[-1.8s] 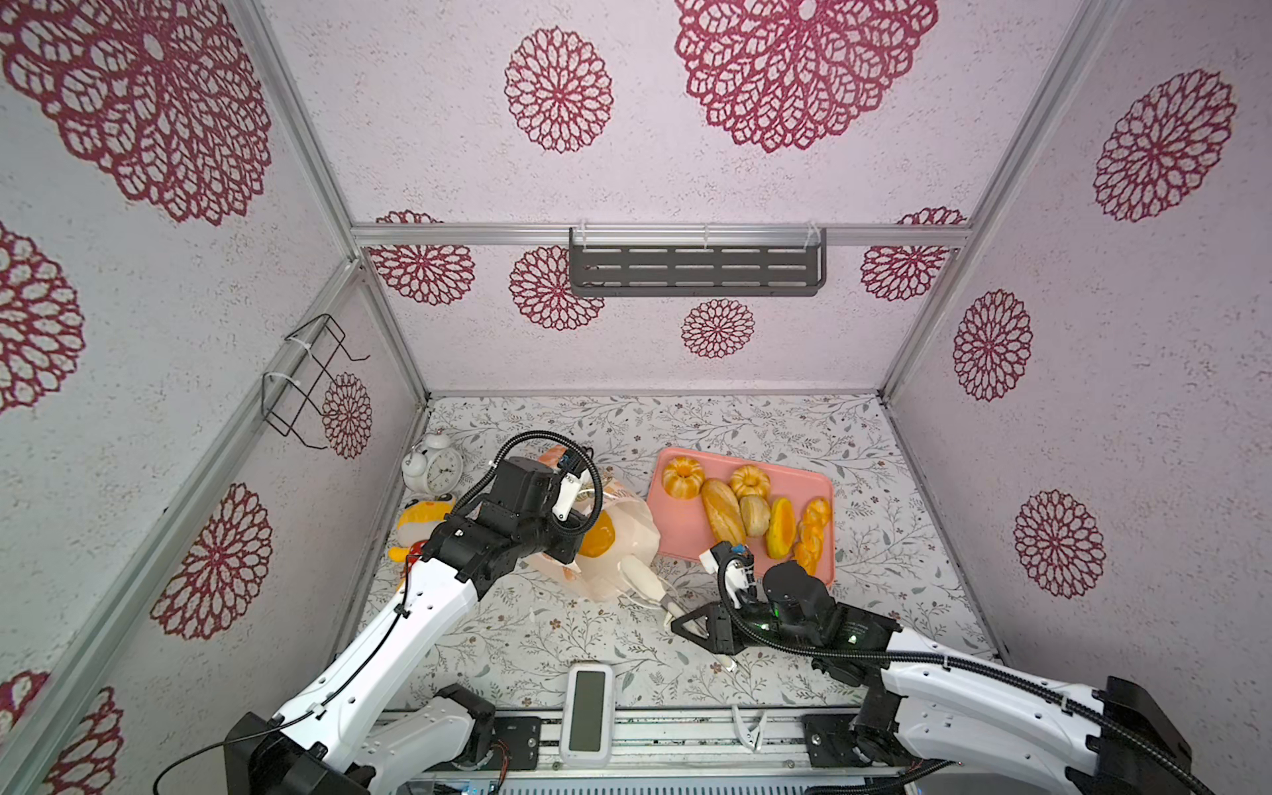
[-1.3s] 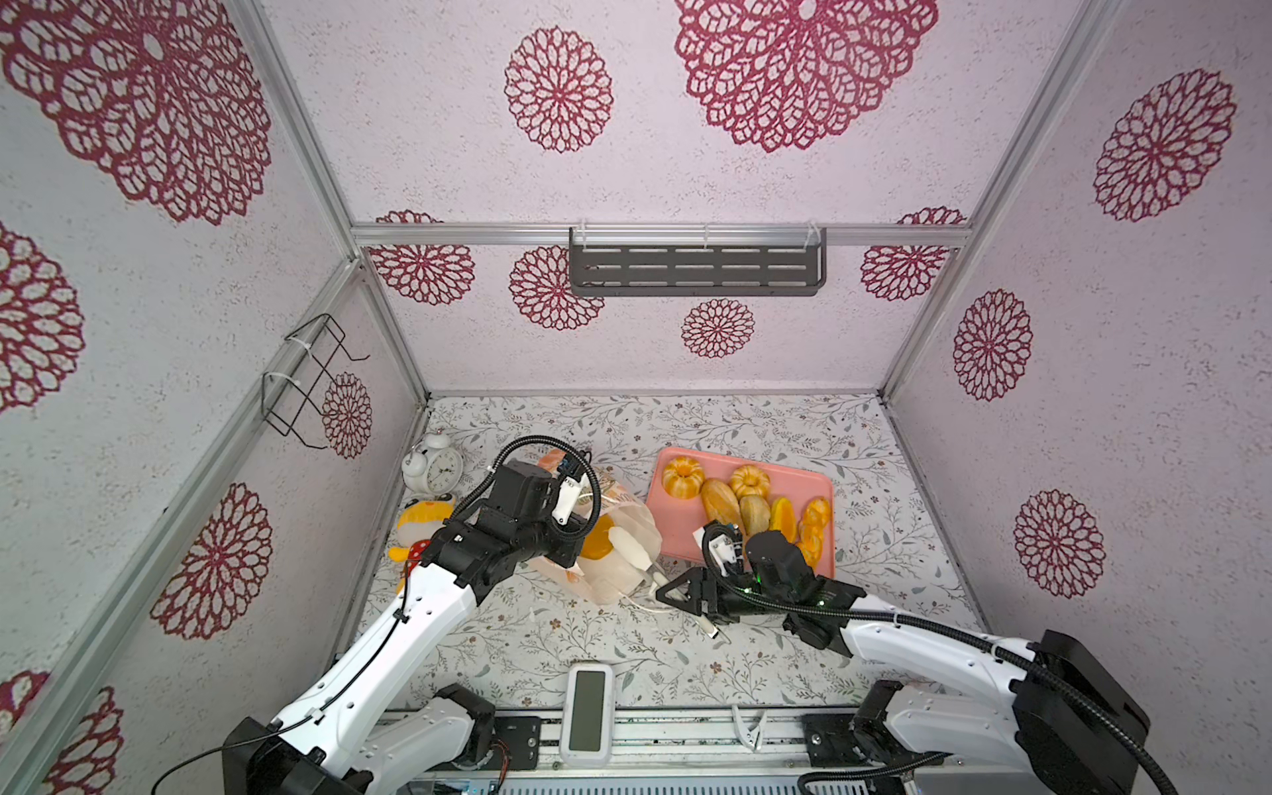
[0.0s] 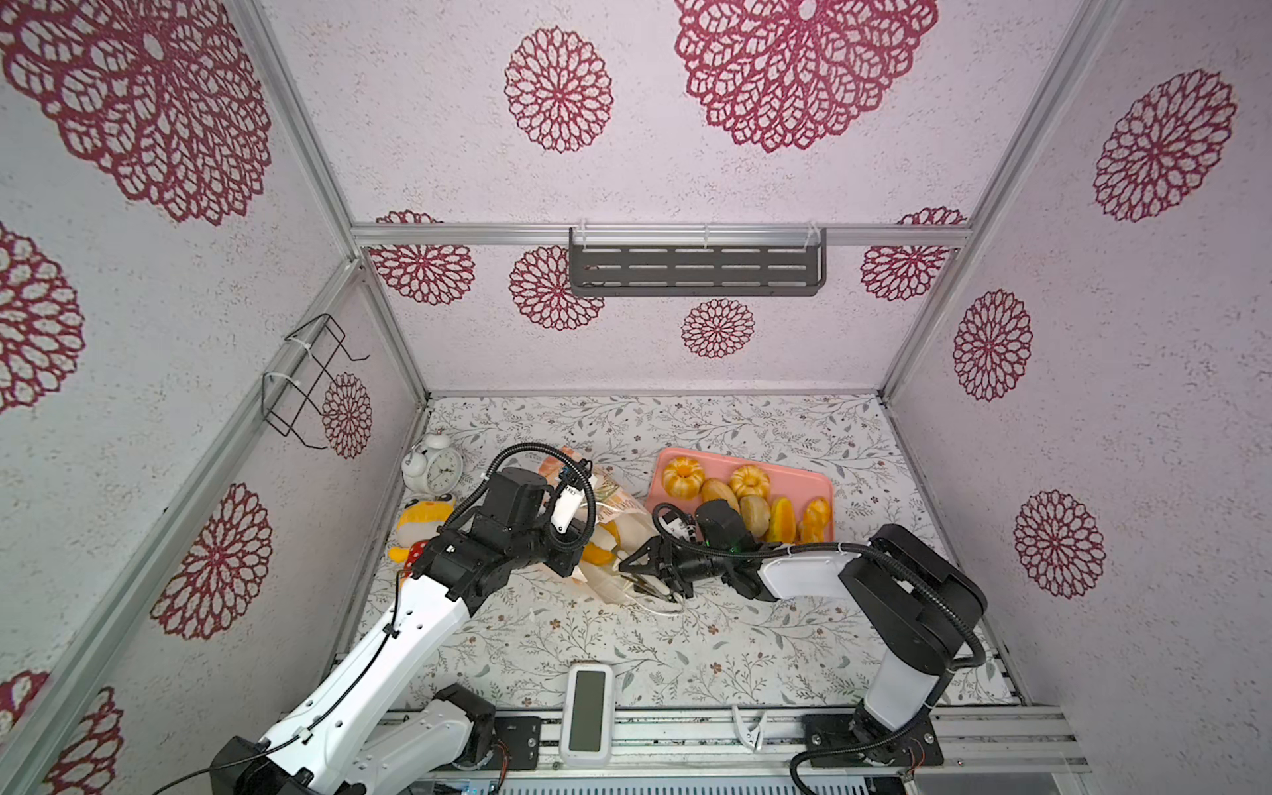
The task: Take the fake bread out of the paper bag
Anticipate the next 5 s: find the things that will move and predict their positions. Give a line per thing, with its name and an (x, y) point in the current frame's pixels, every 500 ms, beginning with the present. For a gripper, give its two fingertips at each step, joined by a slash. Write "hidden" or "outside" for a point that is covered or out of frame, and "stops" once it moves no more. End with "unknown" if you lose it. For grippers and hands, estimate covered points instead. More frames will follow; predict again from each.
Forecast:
white-tipped tongs: (628, 555) (649, 561) (669, 568) (690, 574) (725, 557) (760, 539) (795, 521) hidden hidden hidden hidden
orange and white bread wedge: (600, 545) (617, 541) (635, 538) (652, 535) hidden hidden hidden hidden hidden hidden hidden
robot's left gripper: (591, 532)/(591, 532) (583, 529)/(583, 529) (581, 523)/(581, 523) (572, 519)/(572, 519) (567, 514)/(567, 514) (571, 513)/(571, 513) stops
robot's right gripper: (621, 567)/(634, 586) (618, 574)/(624, 579) (658, 612)/(666, 614) (686, 591)/(694, 591) (750, 584)/(763, 585) (802, 546)/(817, 546) (803, 539)/(814, 533) (793, 545)/(808, 534) (788, 550)/(808, 535) (781, 550)/(803, 535) (776, 547)/(802, 532)

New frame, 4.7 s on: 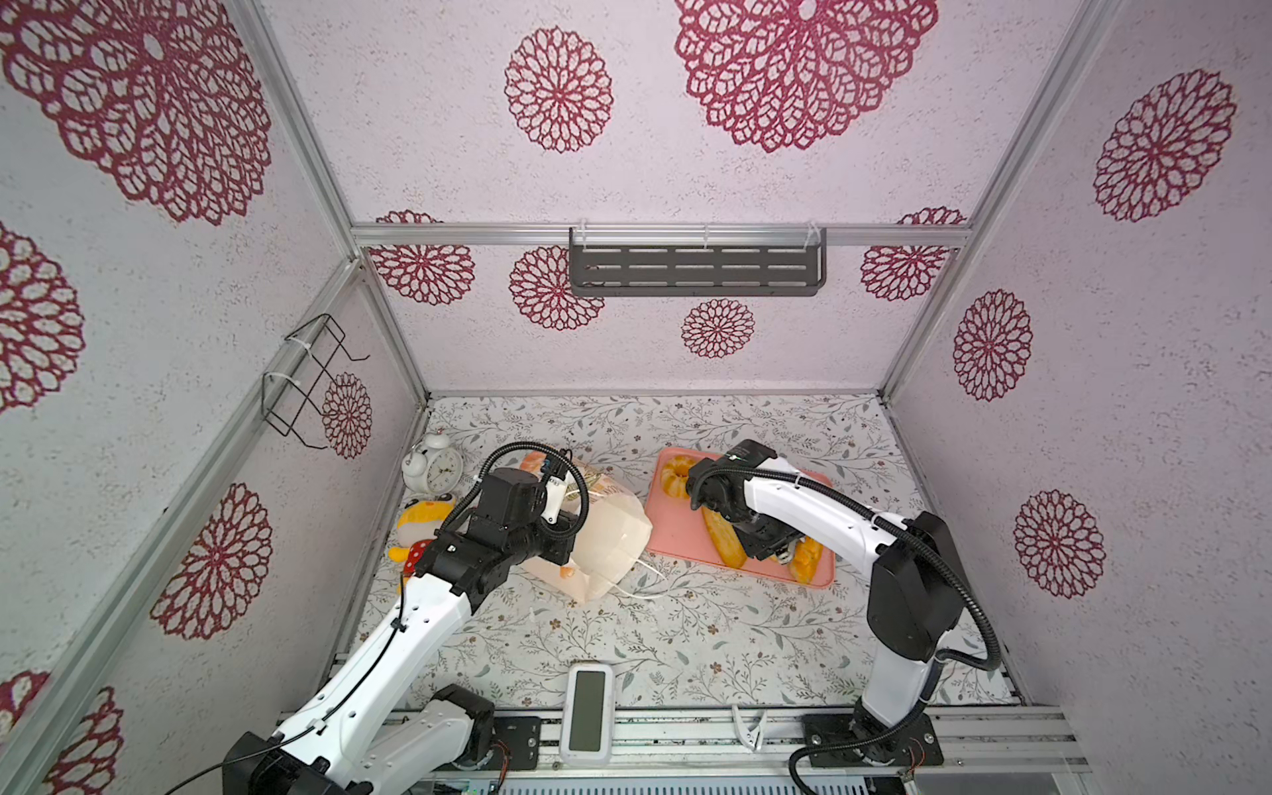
white-tipped tongs: hidden hidden (781, 517) (772, 516) (740, 546) (682, 595) (645, 595) (619, 582) (606, 574) (593, 564) (587, 561)
robot's left gripper: (577, 521)/(577, 521) (578, 521)/(578, 521) (581, 518)/(581, 518) (582, 518)/(582, 518) (580, 530)/(580, 530) (575, 532)/(575, 532) (575, 541)/(575, 541) (581, 538)/(581, 538) (585, 539)/(585, 539) (593, 544)/(593, 544) (598, 553)/(598, 553)
robot's right gripper: (779, 549)/(803, 534) (775, 548)/(803, 532) (775, 546)/(803, 532) (770, 526)/(799, 516) (741, 575)/(760, 571) (676, 627)/(687, 626) (636, 611)/(651, 617) (613, 588)/(629, 602) (598, 569)/(611, 587) (592, 553)/(603, 573) (593, 556)/(602, 575)

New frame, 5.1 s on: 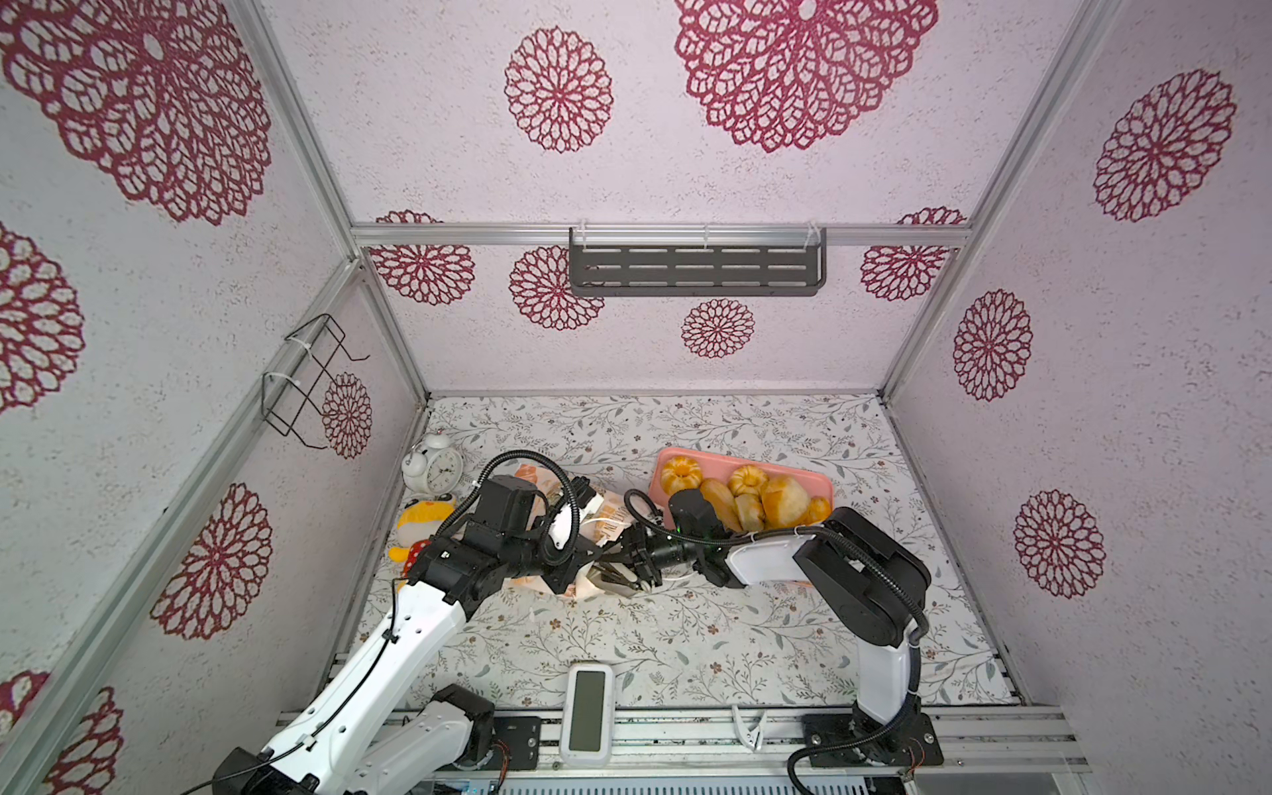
paper bag: (564, 533) (563, 533) (567, 535) (571, 536) (567, 533) (563, 530) (553, 530) (536, 532) (521, 535) stops
white-tipped tongs: (586, 560) (592, 557) (618, 567) (651, 574) (678, 558) (705, 541) (712, 534) (696, 538) (681, 541) stops
robot's left gripper: (600, 553)/(600, 553) (599, 542)/(599, 542) (583, 540)/(583, 540) (580, 536)/(580, 536) (567, 530)/(567, 530) (561, 523)/(561, 523) (538, 531)/(538, 531) (508, 535)/(508, 535) (487, 541)/(487, 541) (481, 545)/(481, 545) (478, 548)/(478, 548)
robot's right gripper: (592, 557)/(602, 575) (584, 548)/(589, 554) (618, 573)/(623, 578) (648, 592)/(654, 596) (701, 588)/(709, 590) (740, 560)/(753, 558) (710, 555)/(721, 548) (698, 562)/(707, 554) (690, 565)/(699, 556) (680, 567)/(693, 556) (670, 565)/(683, 554)

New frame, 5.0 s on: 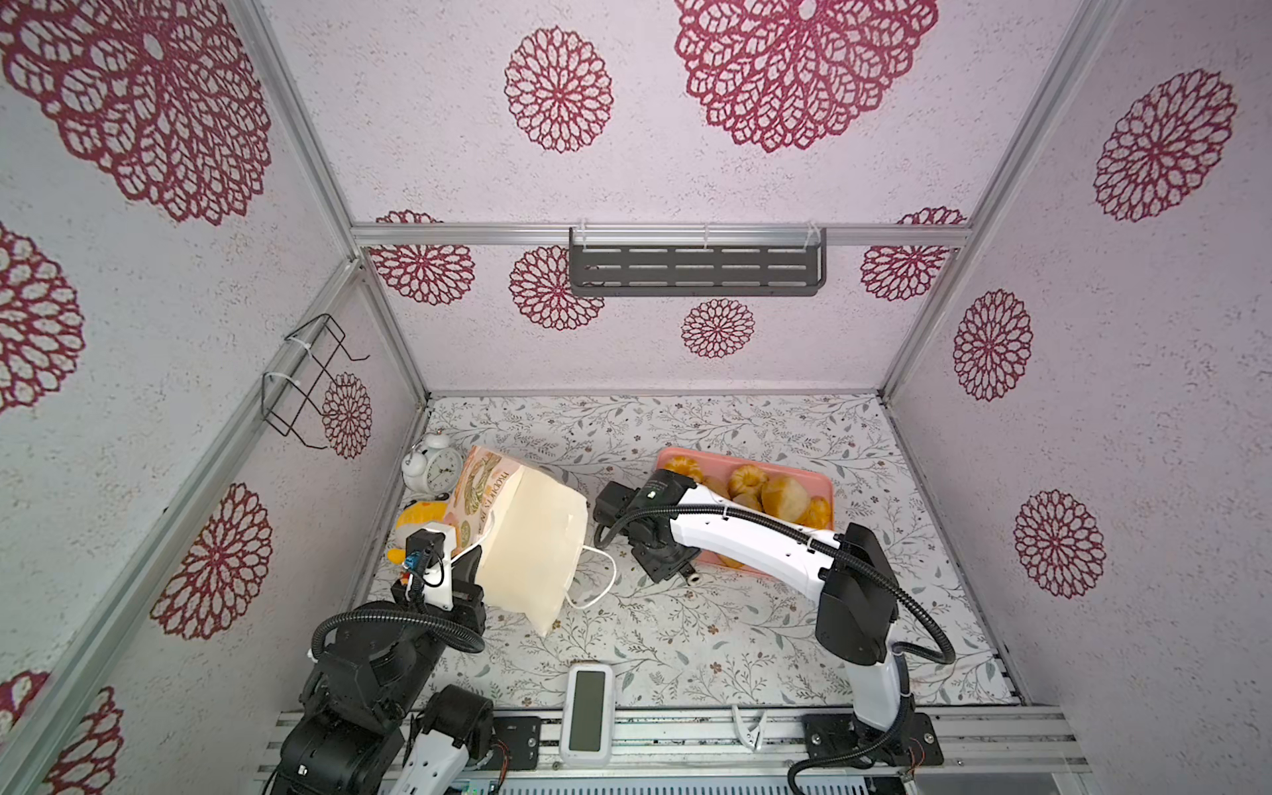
paper bag: (517, 535) (516, 541) (522, 541) (543, 539) (568, 533) (552, 525) (518, 526) stops
white-tipped tongs: (674, 539) (693, 540) (724, 529) (770, 502) (840, 470) (855, 457) (860, 463) (875, 460) (870, 482) (859, 511) (857, 512)
robot's left gripper: (479, 547)/(479, 547) (476, 553)/(476, 553) (478, 551)/(478, 551) (498, 536)/(498, 536) (531, 544)/(531, 544) (486, 471)/(491, 470) (468, 435)/(474, 432) (415, 463)/(463, 432) (395, 501)/(455, 473) (400, 535)/(459, 512) (367, 562)/(427, 529)
robot's right gripper: (670, 564)/(683, 554) (690, 577)/(703, 567) (719, 555)/(732, 549) (775, 502)/(789, 500) (827, 486)/(840, 488) (843, 473)/(855, 475) (845, 483)/(857, 486) (858, 474)/(871, 477) (873, 499)/(886, 500) (854, 526)/(866, 524) (859, 482)/(914, 478)

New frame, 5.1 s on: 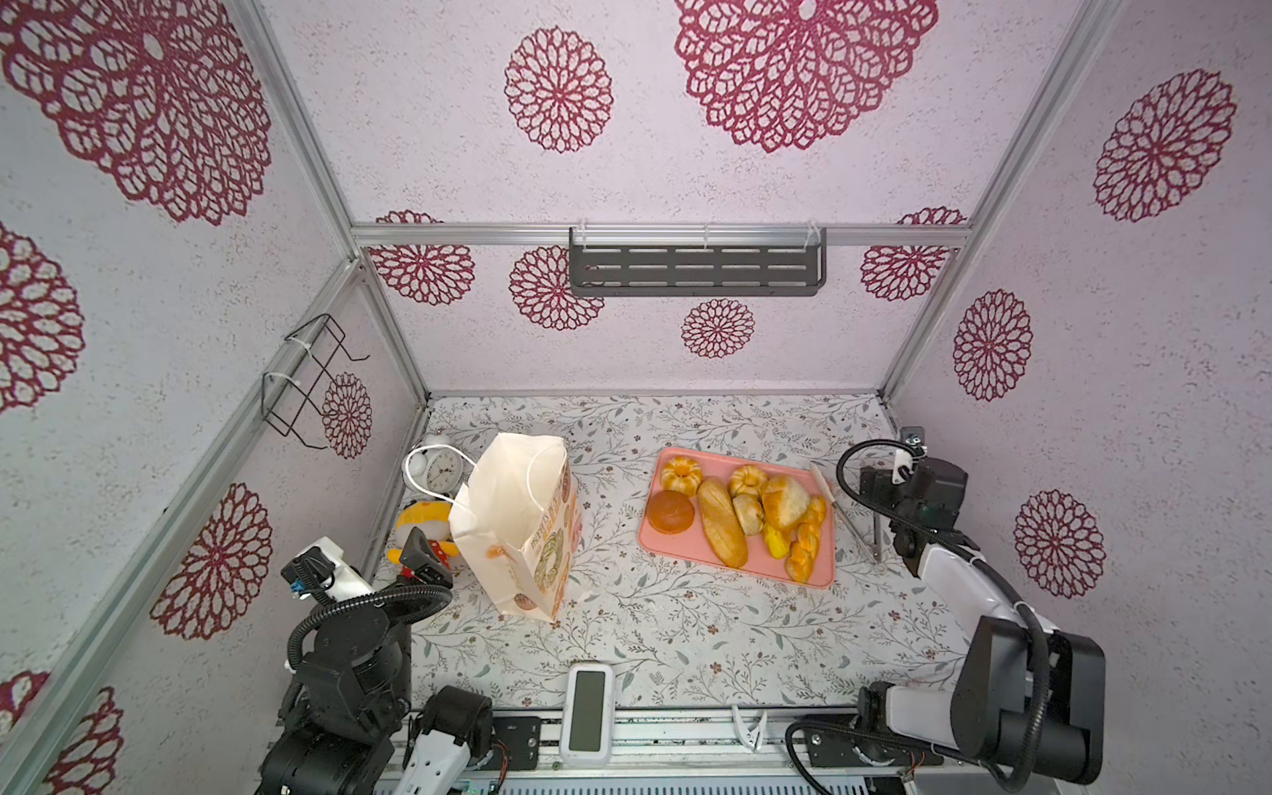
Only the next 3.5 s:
paper bag: (519, 525) (519, 525) (519, 525) (519, 525) (522, 525) (531, 523) (539, 517) (549, 517)
robot's left gripper: (359, 567)/(419, 531) (319, 600)/(370, 541) (236, 432)/(272, 368) (300, 525)/(329, 472) (401, 520)/(448, 496) (437, 497)/(483, 489) (449, 491)/(493, 485) (450, 492)/(496, 485)
robot's right gripper: (869, 470)/(927, 471) (878, 473)/(935, 488) (878, 487)/(931, 508) (870, 499)/(917, 524) (872, 494)/(919, 517) (862, 504)/(908, 527) (838, 501)/(886, 514) (827, 505)/(878, 515)

